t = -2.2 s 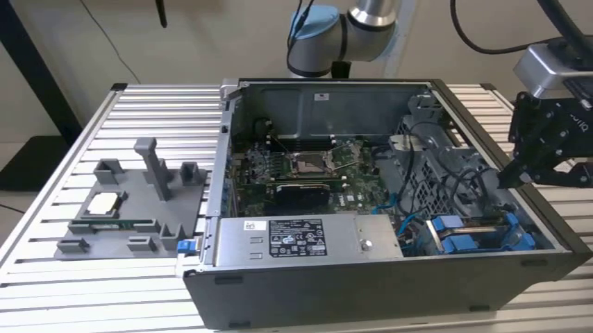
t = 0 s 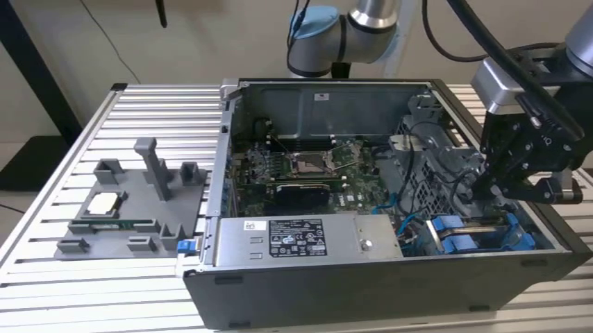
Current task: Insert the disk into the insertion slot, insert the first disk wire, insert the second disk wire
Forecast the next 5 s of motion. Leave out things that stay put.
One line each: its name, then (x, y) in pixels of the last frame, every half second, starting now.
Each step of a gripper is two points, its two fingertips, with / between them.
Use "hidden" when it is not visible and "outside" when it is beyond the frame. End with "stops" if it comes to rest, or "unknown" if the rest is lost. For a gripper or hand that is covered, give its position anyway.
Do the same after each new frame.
gripper: (482, 191)/(484, 195) (481, 191)/(483, 195) (477, 193)/(479, 197) (481, 194)/(483, 199) (482, 198)/(484, 202) (481, 201)/(483, 206) (480, 205)/(482, 209) (482, 206)/(484, 211) stops

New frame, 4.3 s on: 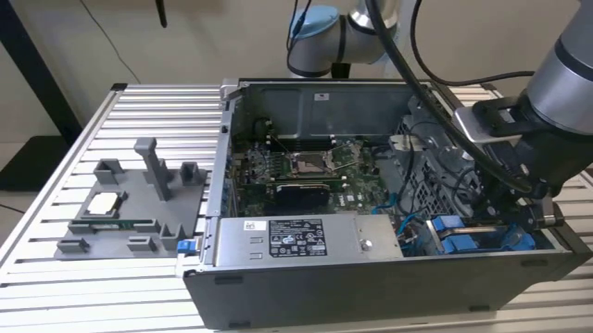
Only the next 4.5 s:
gripper: (482, 209)/(484, 213) (482, 210)/(484, 214) (480, 212)/(482, 216) (479, 212)/(482, 217) (484, 201)/(489, 211) (486, 199)/(491, 209) (488, 204)/(494, 213) (491, 199)/(497, 208) (498, 189)/(504, 199) (500, 187)/(507, 196)

